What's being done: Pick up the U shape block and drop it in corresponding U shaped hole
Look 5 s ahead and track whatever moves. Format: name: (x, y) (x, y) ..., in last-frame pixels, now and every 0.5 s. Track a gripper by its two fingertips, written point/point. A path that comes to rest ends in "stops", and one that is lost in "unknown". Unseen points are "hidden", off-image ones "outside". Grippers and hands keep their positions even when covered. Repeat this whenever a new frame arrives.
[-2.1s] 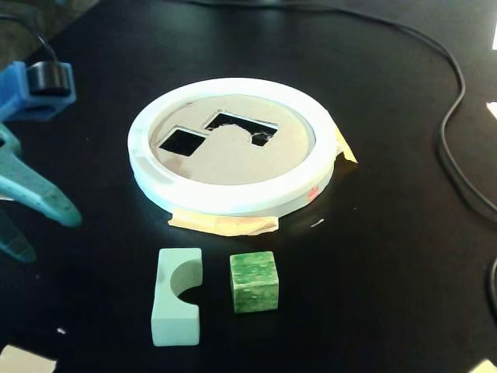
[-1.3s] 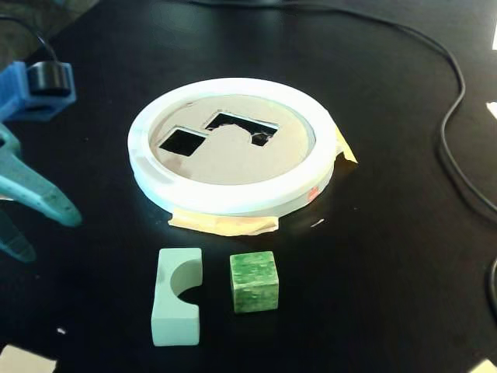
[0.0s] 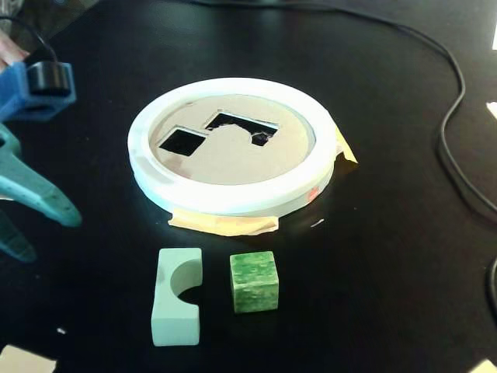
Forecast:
mint green U-shaped block: (176, 297) (176, 297) (176, 297) (176, 297) (176, 297) (176, 297) (176, 297) (176, 297) (173, 298) (163, 299) (125, 292)
gripper: (43, 267)/(92, 247) (43, 267)/(92, 247) (42, 269)/(89, 250) (43, 268)/(91, 248) (43, 268)/(91, 248) (48, 227)/(88, 189) (63, 210)/(133, 198) (100, 241)/(189, 248) (103, 277)/(191, 300) (105, 283)/(140, 292) (105, 280)/(105, 280)

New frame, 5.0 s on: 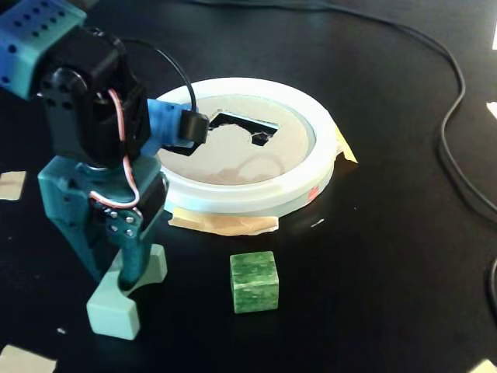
mint green U-shaped block: (125, 292) (128, 272) (142, 130) (173, 81) (204, 89) (233, 99) (244, 106) (243, 107) (242, 111) (240, 119) (240, 121)
gripper: (105, 280)/(106, 280) (110, 273)/(110, 273) (132, 119)/(132, 119) (232, 36)/(232, 36) (244, 63)/(244, 63) (236, 90)/(236, 91) (248, 95)/(248, 95) (246, 94)/(246, 94) (247, 97)/(244, 121) (247, 104)/(256, 148) (265, 29)/(282, 80)

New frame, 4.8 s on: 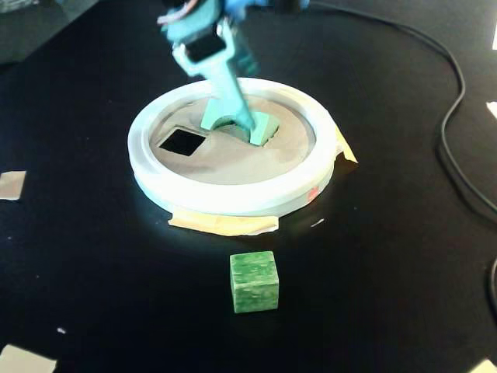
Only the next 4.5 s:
gripper: (263, 62)/(277, 113) (239, 8)/(252, 62) (237, 30)/(248, 82) (252, 60)/(263, 112) (247, 77)/(256, 128) (221, 83)/(227, 132) outside/(286, 47) (297, 58)/(355, 65) (154, 140)/(248, 140) (38, 117)/(114, 89)

